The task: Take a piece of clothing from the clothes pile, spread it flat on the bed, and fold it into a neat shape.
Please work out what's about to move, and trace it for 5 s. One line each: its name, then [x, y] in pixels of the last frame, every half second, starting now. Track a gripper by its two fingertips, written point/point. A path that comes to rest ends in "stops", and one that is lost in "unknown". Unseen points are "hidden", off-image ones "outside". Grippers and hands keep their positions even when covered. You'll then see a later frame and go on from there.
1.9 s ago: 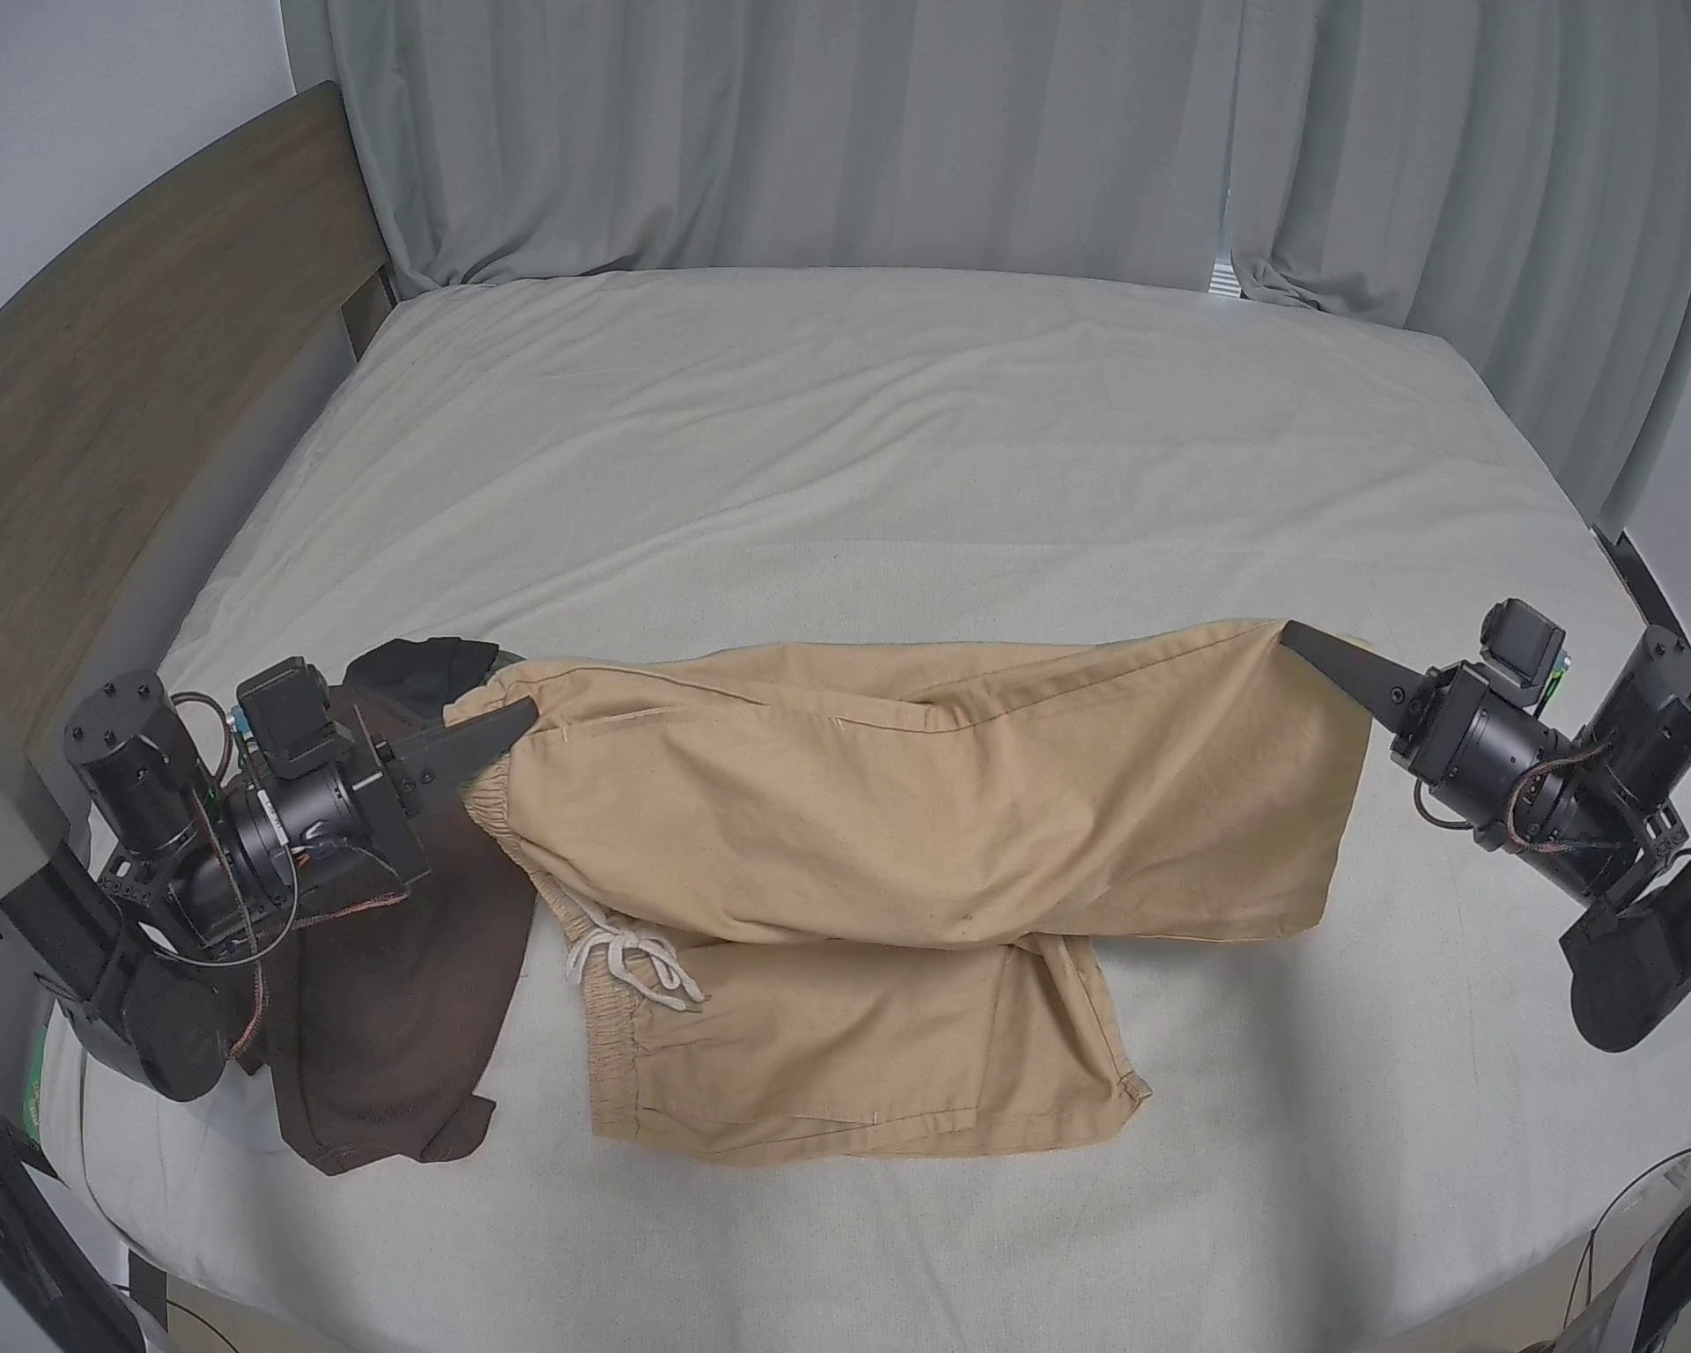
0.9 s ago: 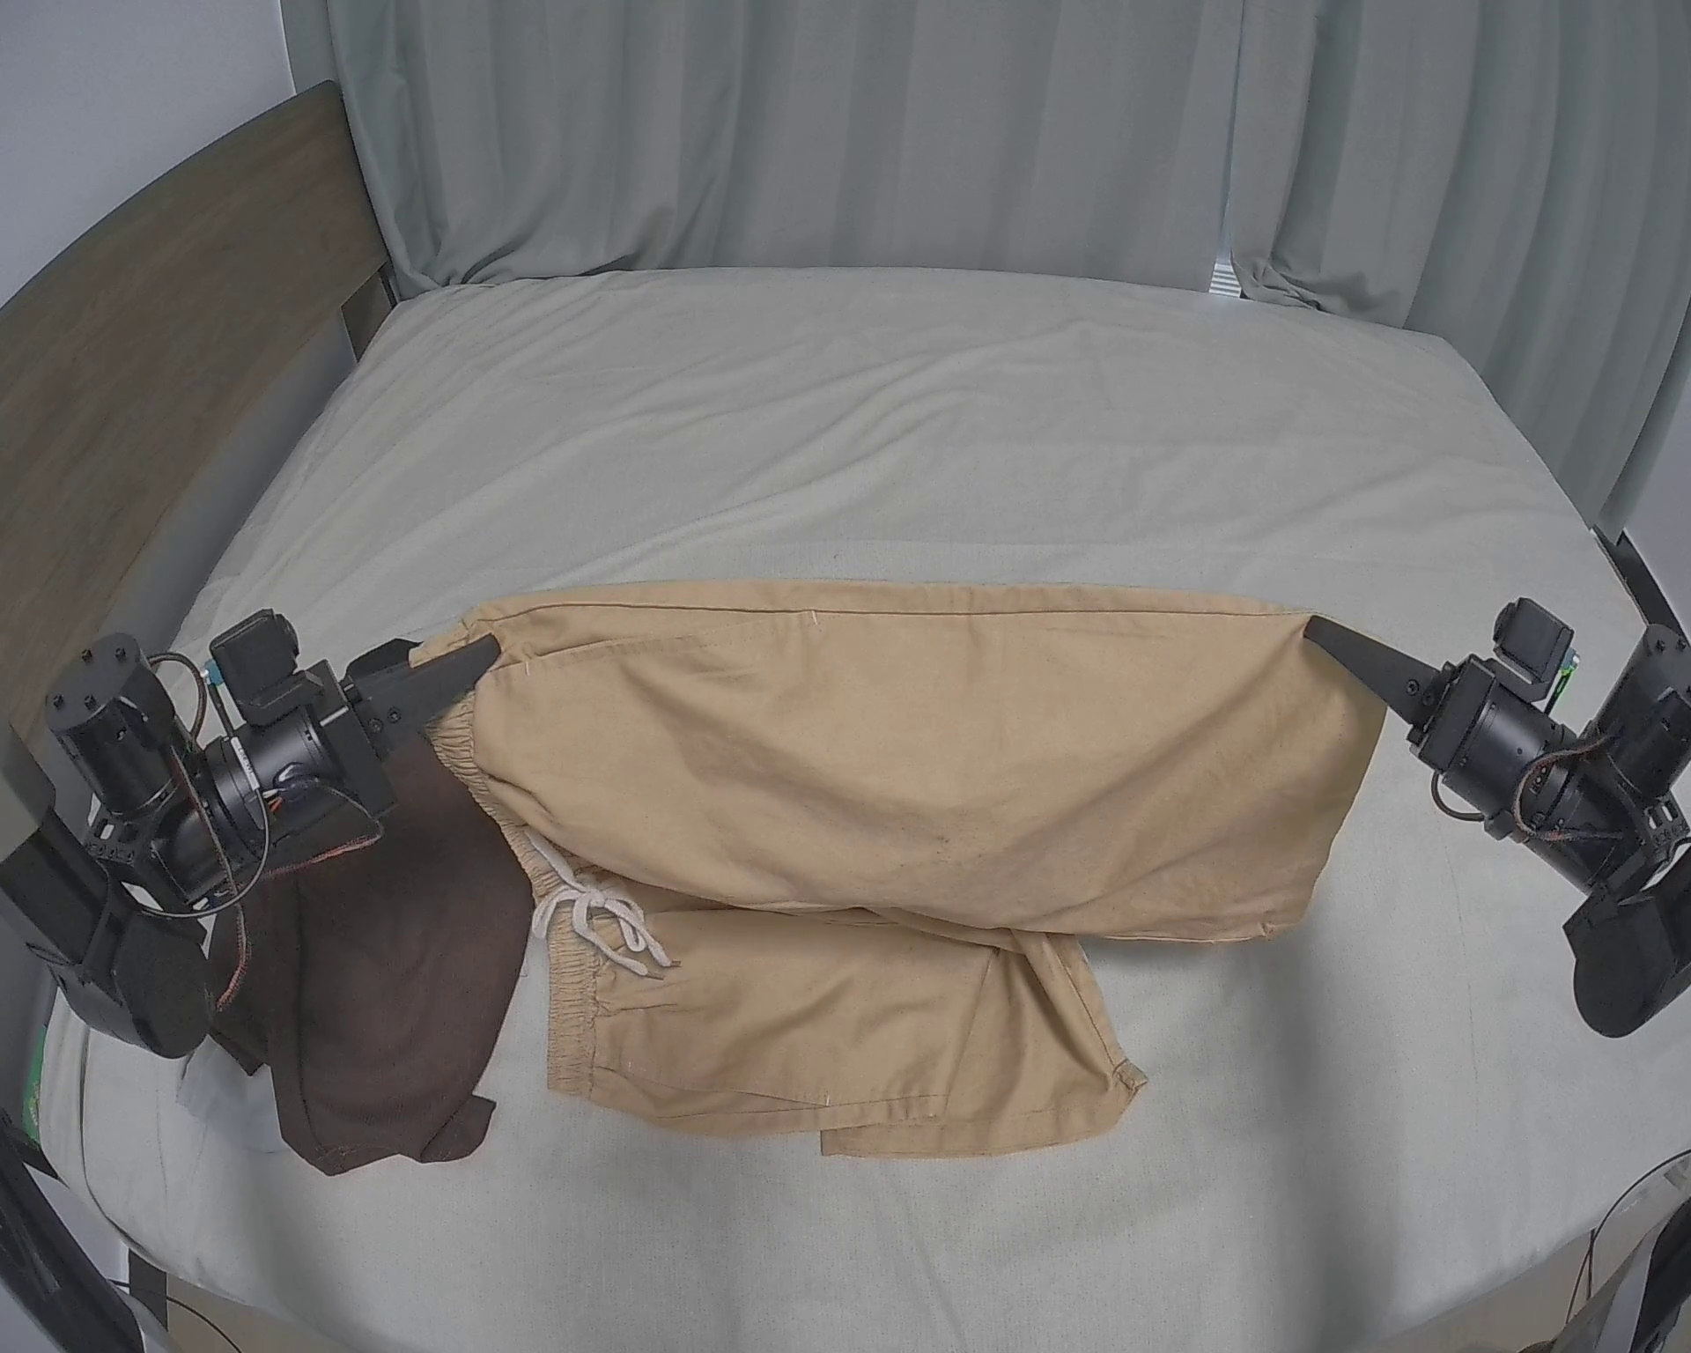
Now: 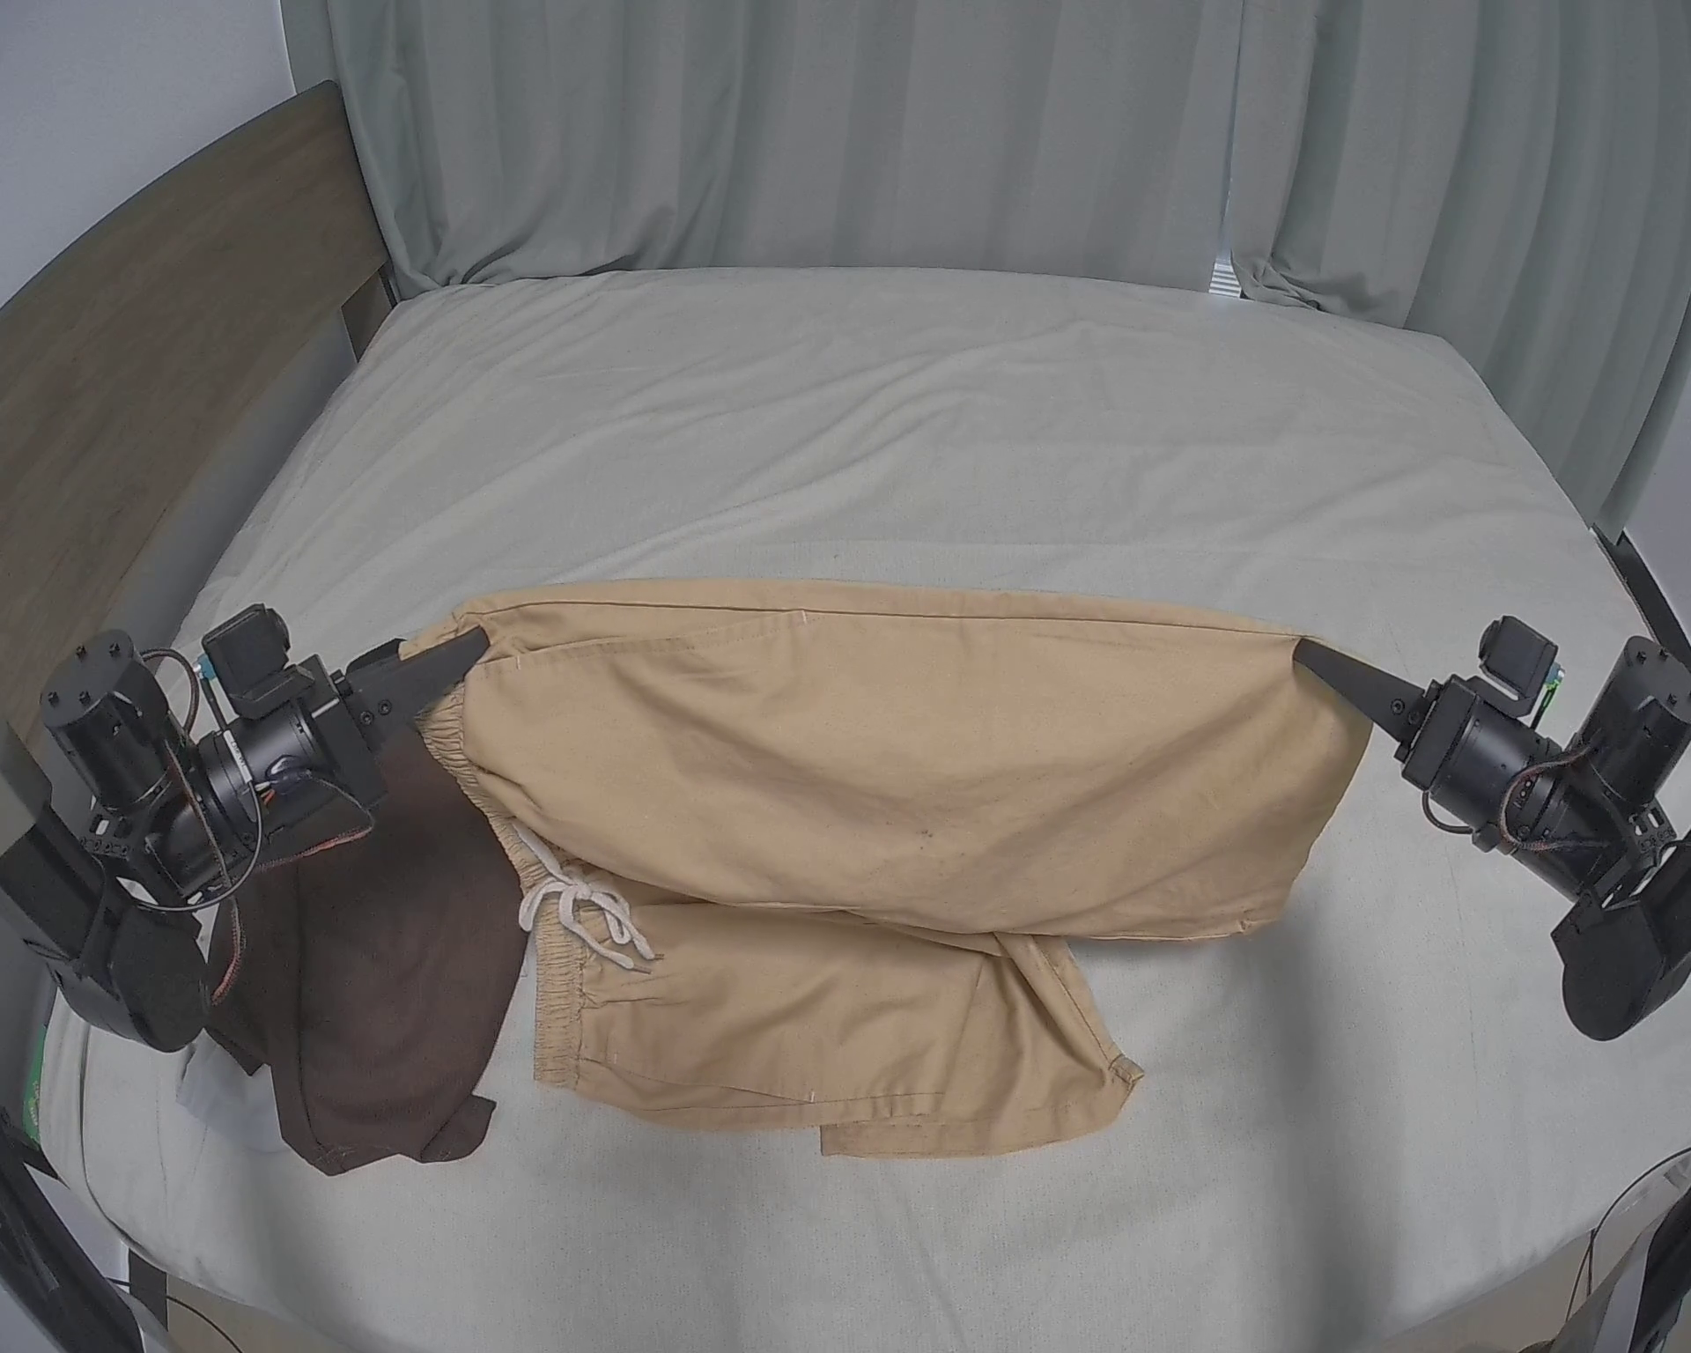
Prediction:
tan drawstring shorts: [883, 825] [883, 832] [877, 825] [872, 817] [869, 816] [868, 818] [867, 821] [858, 839] [848, 861] stops
robot's left gripper: [471, 634]/[474, 635] [481, 644]/[484, 646] [502, 618]/[505, 619] [523, 596]/[527, 596] [555, 583]/[559, 583] [573, 574]/[576, 574] [585, 574]/[587, 573] [587, 611]/[627, 587] [552, 644]/[594, 604] [487, 658]/[529, 622] [453, 682]/[498, 680]
robot's right gripper: [1307, 641]/[1308, 641] [1290, 637]/[1291, 637] [1242, 620]/[1243, 621] [1214, 608]/[1215, 609] [1211, 584]/[1212, 585] [1191, 598]/[1193, 599] [1177, 597]/[1179, 598] [1165, 577]/[1198, 598] [1171, 639]/[1212, 654] [1185, 671]/[1231, 680] [1200, 772]/[1245, 768]

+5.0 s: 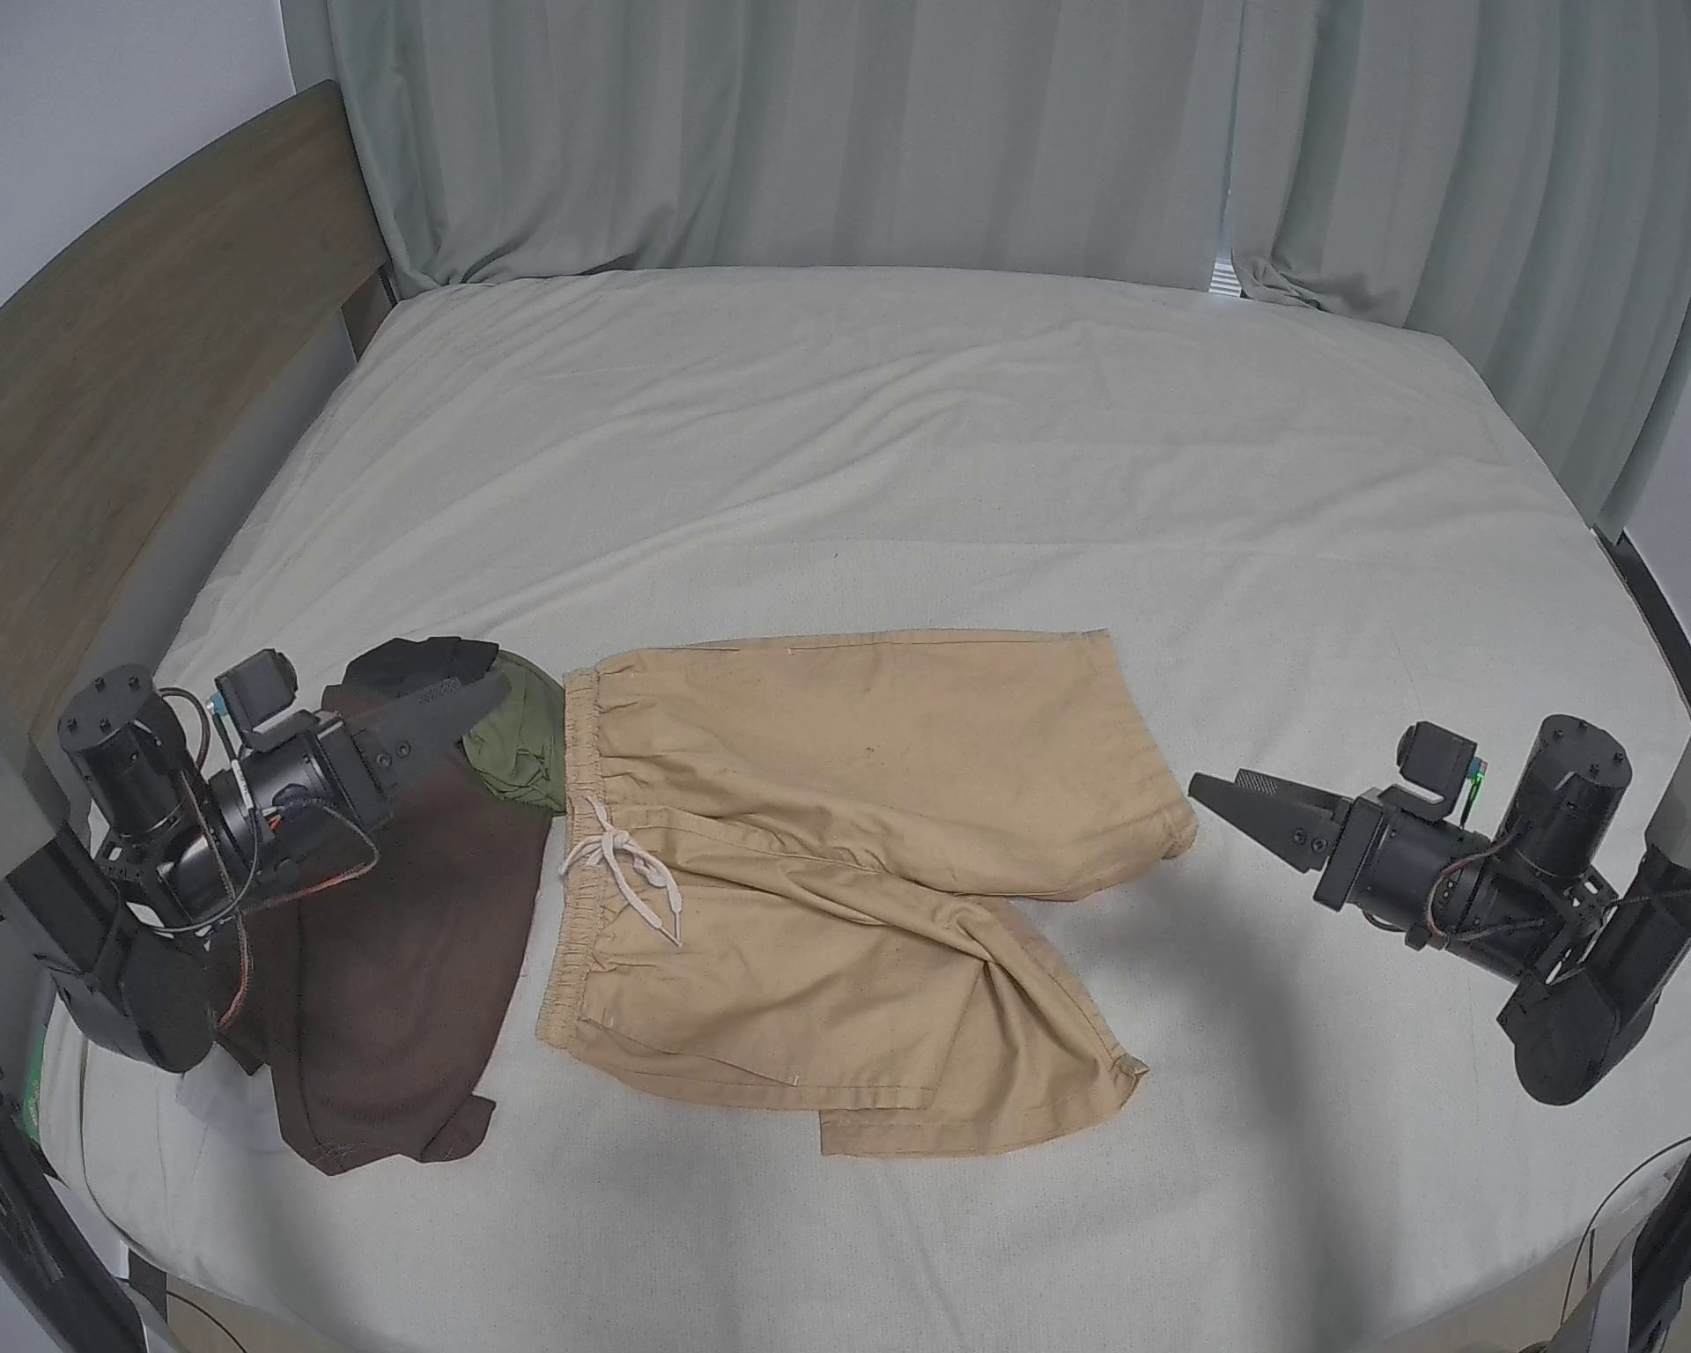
robot's left gripper: [453, 682]/[498, 680] [458, 737]/[508, 752] [458, 747]/[527, 805] [470, 755]/[538, 823] [479, 783]/[547, 857] [480, 788]/[549, 861] stops
robot's right gripper: [1200, 772]/[1245, 768] [1184, 856]/[1238, 838] [1173, 915]/[1230, 896] [1160, 977]/[1219, 961] [1138, 1032]/[1205, 1022] [1115, 1056]/[1181, 1060] [1091, 1075]/[1158, 1087] [1050, 1061]/[1112, 1089] [1062, 1021]/[1118, 1060] [1099, 1044]/[1102, 1046] [1136, 967]/[1140, 969]

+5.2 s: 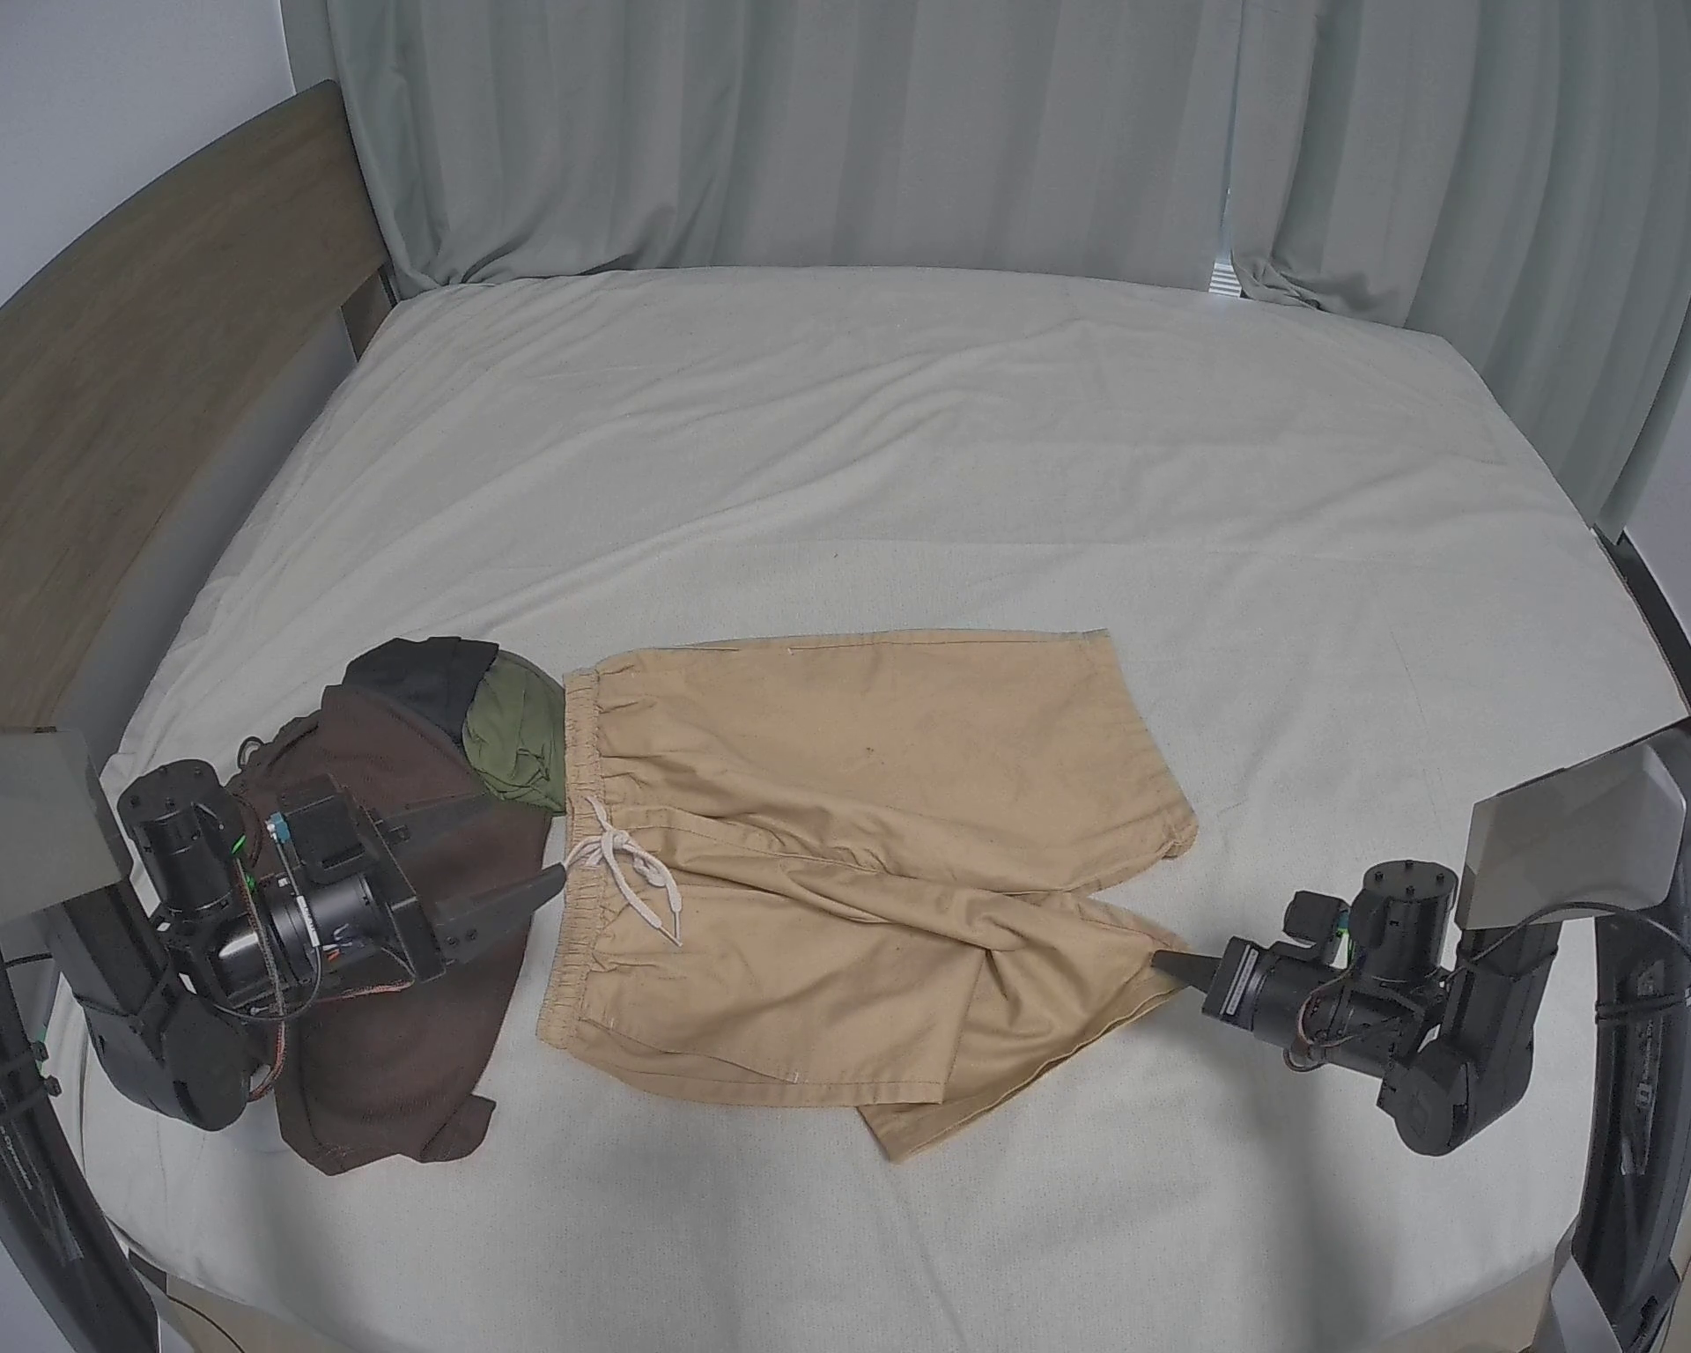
robot's right gripper: [1158, 952]/[1162, 954] [1182, 894]/[1185, 896] [1174, 849]/[1178, 851] [1172, 824]/[1175, 826] [1146, 804]/[1201, 831] [1133, 879]/[1203, 898] [1087, 1021]/[1163, 1020] [1059, 1072]/[1137, 1068] [1031, 1081]/[1108, 1085] [1040, 1083]/[1082, 1086] [1079, 1080]/[1083, 1080]

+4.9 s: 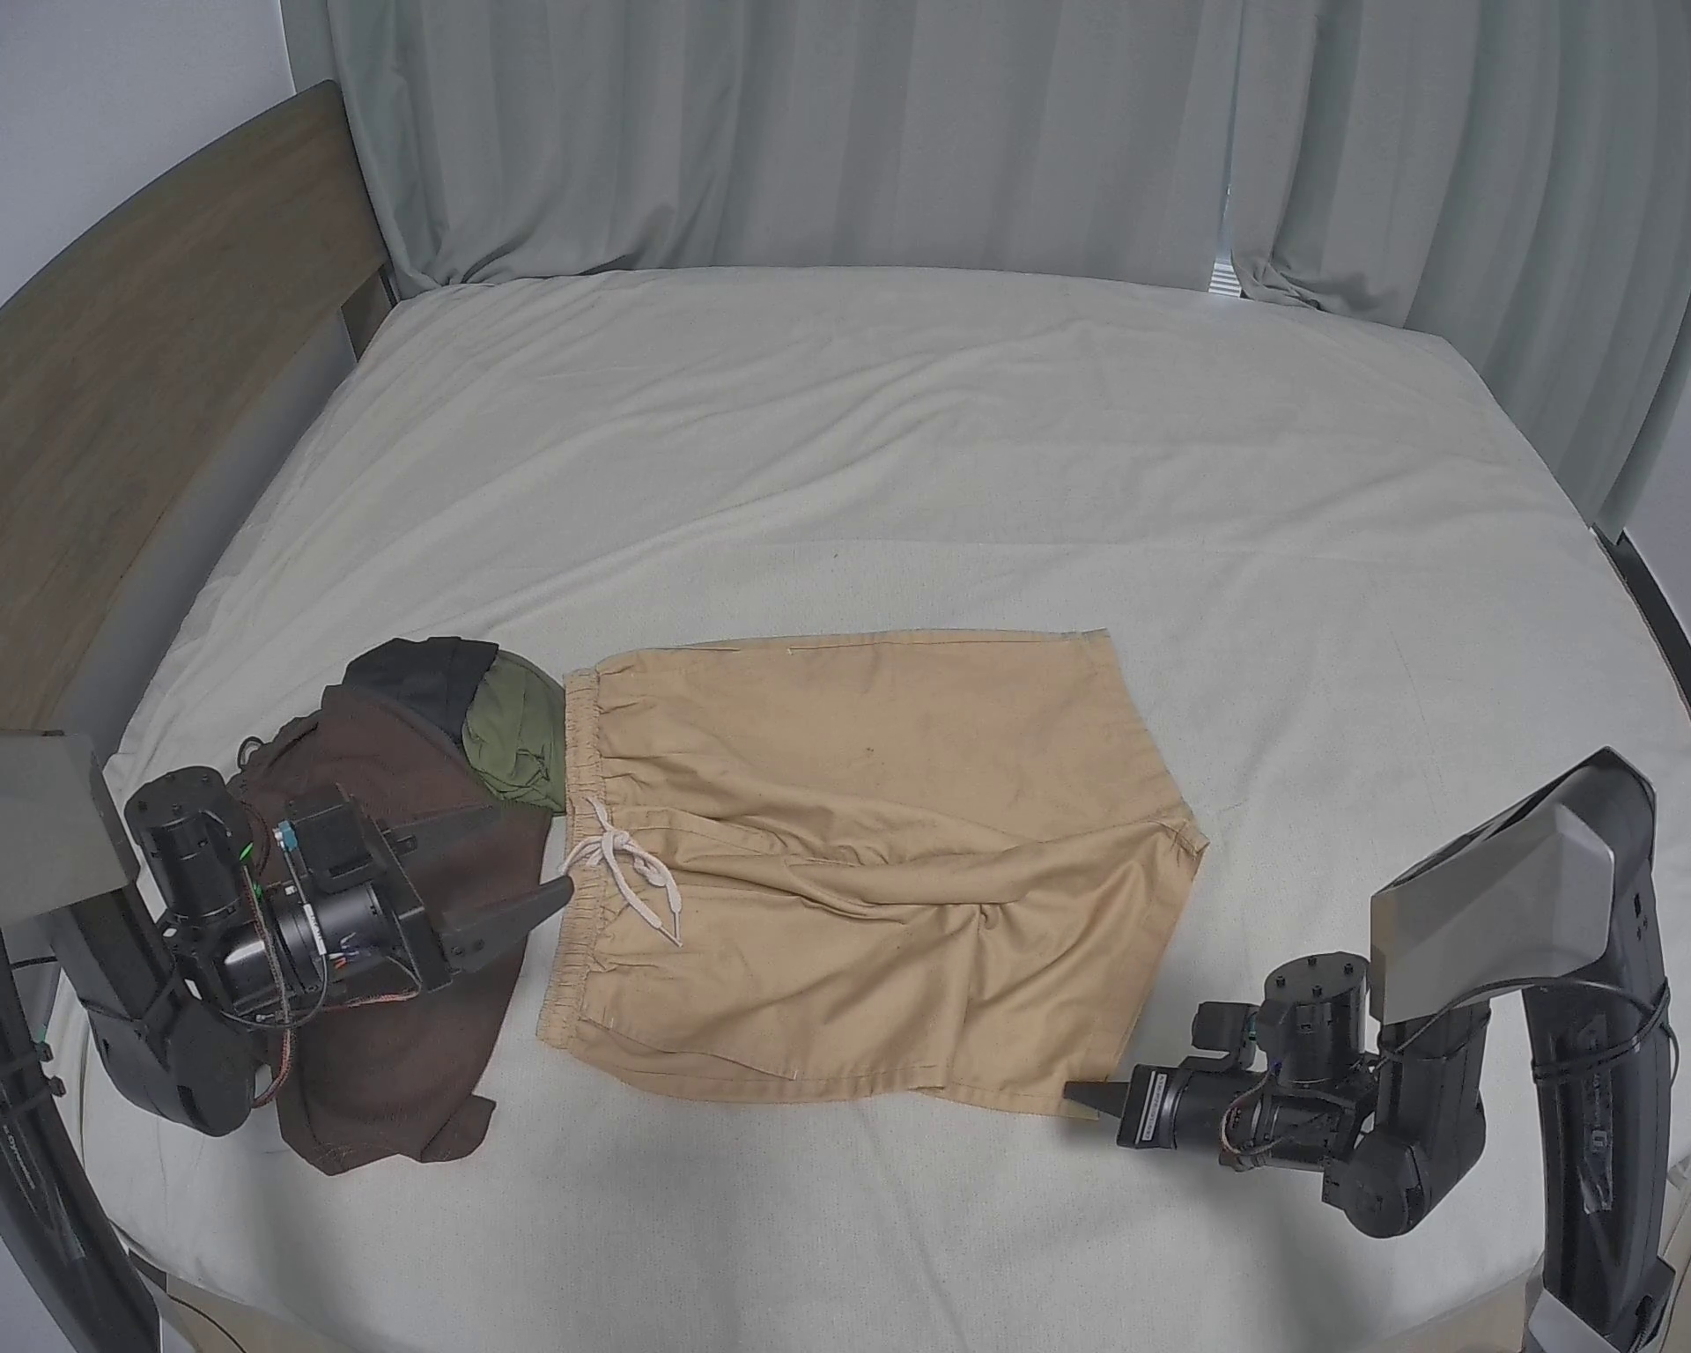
tan drawstring shorts: [861, 867] [870, 873] [874, 875] [875, 875] [875, 875] [875, 875] [875, 875] [876, 878] [883, 893] [885, 902] [885, 906]
robot's left gripper: [495, 807]/[563, 882] [496, 814]/[564, 887] [505, 853]/[571, 917] [521, 922]/[582, 965] [531, 960]/[591, 994] [535, 991]/[594, 1017] [552, 1016]/[601, 1027] [576, 1032]/[580, 1033] [559, 1049]/[563, 1050] [553, 1061]/[557, 1062] [535, 1053]/[589, 1074]
robot's right gripper: [1071, 1082]/[1074, 1083] [1143, 1074]/[1147, 1074] [1188, 1061]/[1192, 1061] [1188, 1060]/[1192, 1060] [1186, 1057]/[1190, 1057] [1184, 1056]/[1188, 1056] [1183, 1053]/[1187, 1054] [1189, 1063]/[1193, 1063] [1214, 1094]/[1217, 1094] [1224, 1115]/[1228, 1114] [1184, 1116]/[1259, 1102]

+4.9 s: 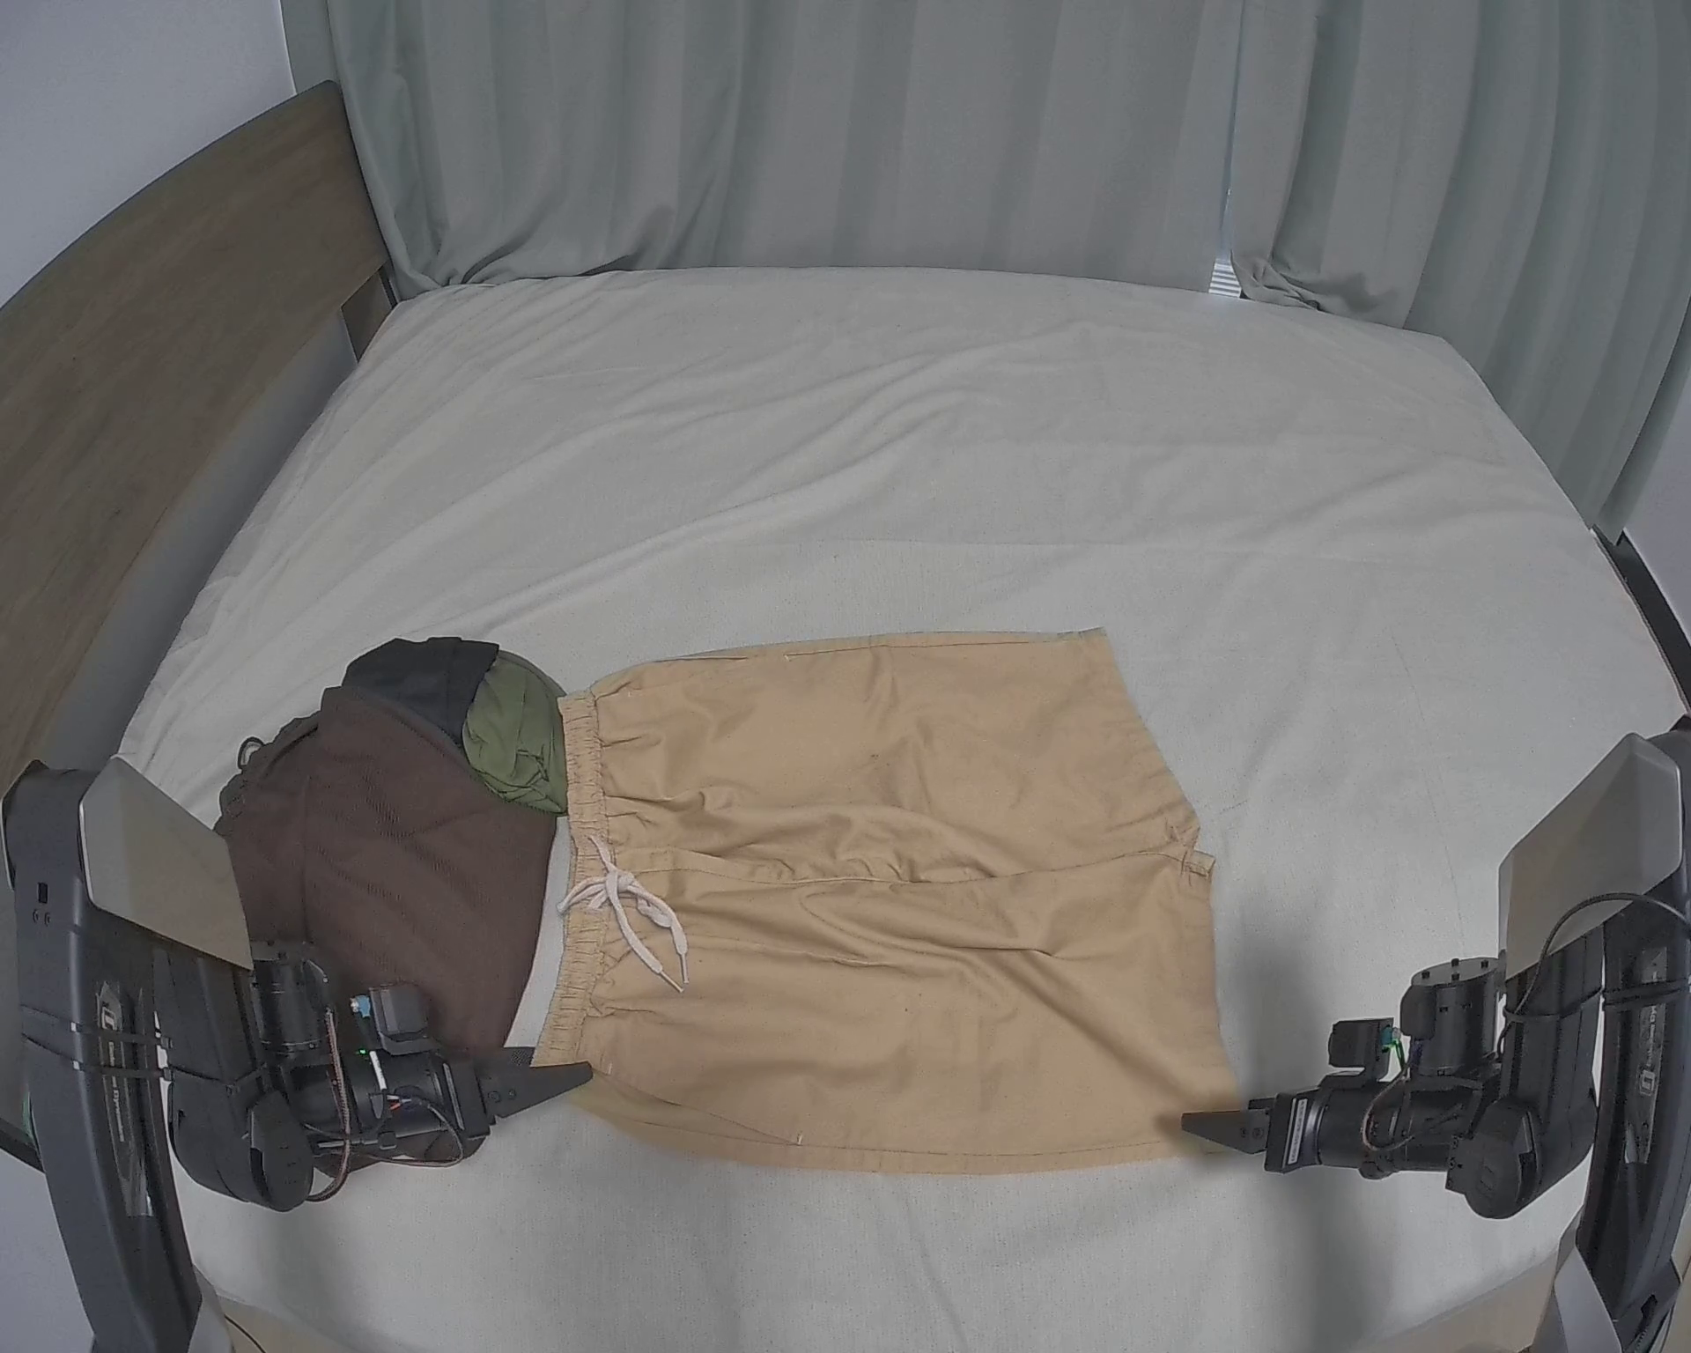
tan drawstring shorts: [885, 906] [885, 906] [885, 906] [885, 906] [885, 908] [885, 916] [885, 931] [884, 929] [883, 913] [882, 890] [878, 850]
robot's left gripper: [538, 1052]/[583, 1070] [541, 1055]/[595, 1076] [568, 1063]/[573, 1065] [570, 1066]/[574, 1068] [570, 1066]/[574, 1068] [561, 1075]/[564, 1076] [550, 1106]/[553, 1107] [550, 1101]/[553, 1103] [553, 1064]/[556, 1066] [553, 1025]/[556, 1026] [540, 960]/[542, 959]
robot's right gripper: [1192, 1114]/[1254, 1102] [1180, 1116]/[1256, 1101] [1169, 1116]/[1240, 1099] [1156, 1127]/[1226, 1107] [1192, 1127]/[1195, 1126] [1205, 1149]/[1208, 1148] [1210, 1168]/[1214, 1167] [1211, 1144]/[1215, 1142] [1209, 1078]/[1213, 1076] [1208, 1022]/[1212, 1021] [1212, 946]/[1215, 947]

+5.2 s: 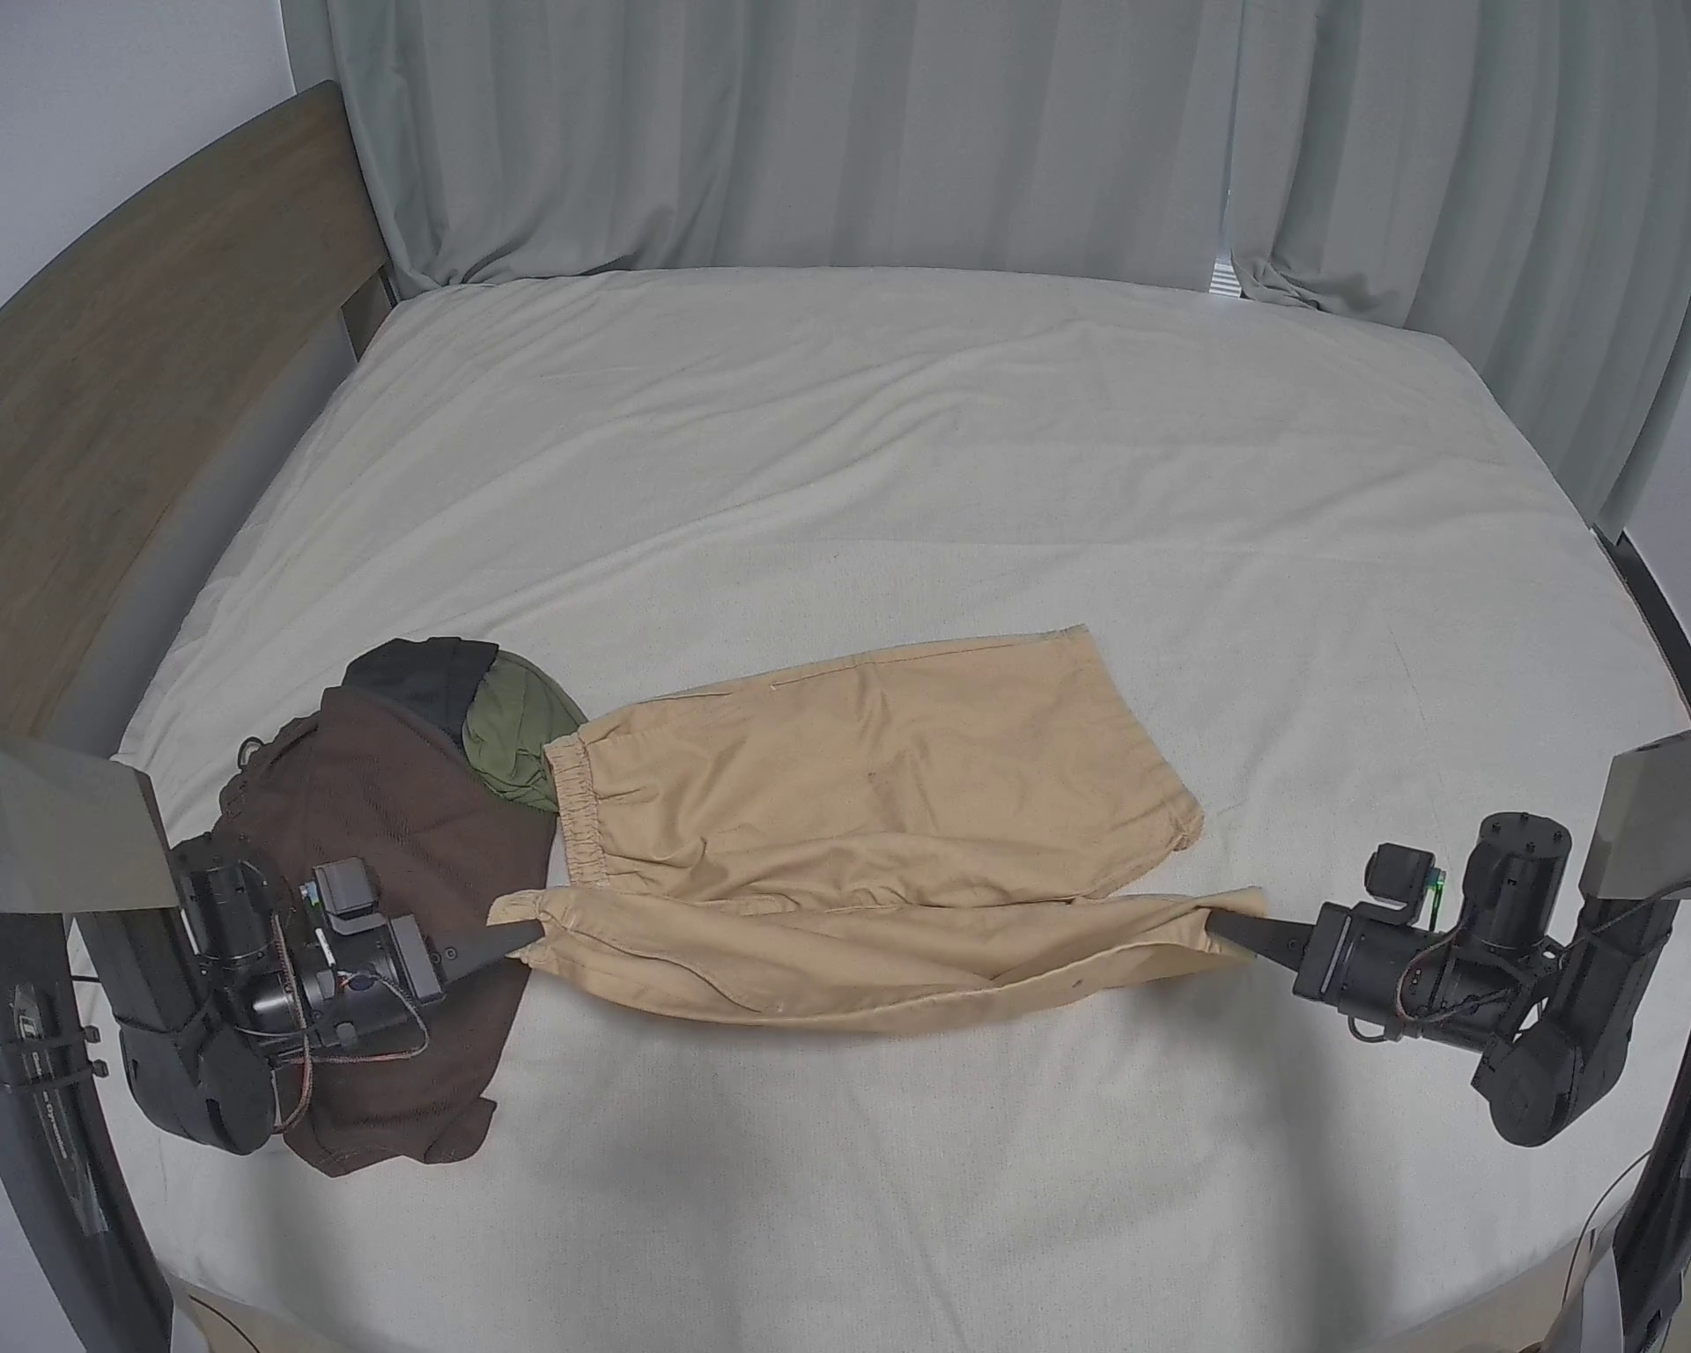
tan drawstring shorts: [877, 835] [883, 819] [882, 803] [881, 790] [885, 787] [885, 784] [882, 782] stops
robot's left gripper: [532, 929]/[534, 927] [527, 898]/[529, 896] [518, 871]/[520, 868] [516, 841]/[518, 837] [529, 805]/[532, 800] [540, 786]/[542, 781] [553, 765]/[556, 761] [559, 762]/[561, 758] [545, 752]/[563, 725] [514, 746]/[547, 692] [485, 716]/[538, 688]
robot's right gripper: [1214, 914]/[1217, 915] [1219, 853]/[1221, 854] [1210, 785]/[1212, 786] [1211, 716]/[1213, 717] [1208, 690]/[1210, 691] [1188, 652]/[1190, 654] [1167, 637]/[1169, 639] [1147, 641]/[1150, 643] [1130, 632]/[1150, 649] [1115, 634]/[1156, 671] [1087, 703]/[1130, 737]

